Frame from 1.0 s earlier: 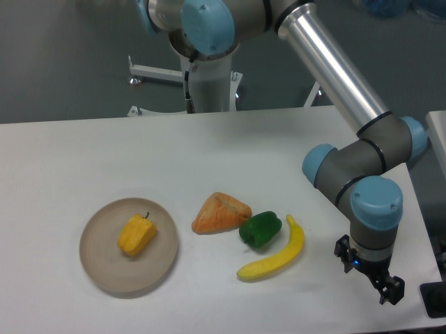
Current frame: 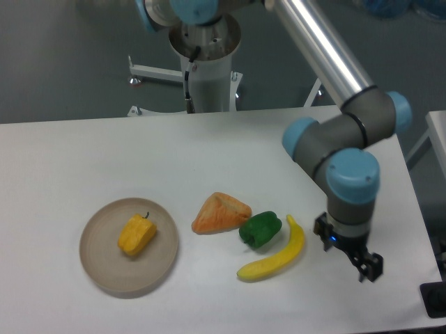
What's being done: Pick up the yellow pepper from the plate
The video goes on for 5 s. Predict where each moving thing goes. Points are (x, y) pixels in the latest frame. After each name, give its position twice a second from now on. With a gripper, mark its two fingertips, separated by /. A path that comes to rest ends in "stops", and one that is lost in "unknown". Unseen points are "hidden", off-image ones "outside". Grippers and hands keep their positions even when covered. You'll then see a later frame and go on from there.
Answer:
yellow pepper: (137, 235) (137, 235) (137, 235) (137, 235) (137, 235) (136, 235) (136, 235) (140, 235) (156, 236) (184, 234) (235, 226)
gripper: (365, 277)/(331, 248) (305, 239)/(271, 216) (225, 229)/(188, 211) (177, 232)/(141, 216) (160, 231)/(125, 214) (154, 231)/(121, 214) (156, 231)/(123, 214) (146, 232)/(127, 222) (144, 232)/(129, 223) (205, 230)/(189, 220) (277, 218)/(261, 207)

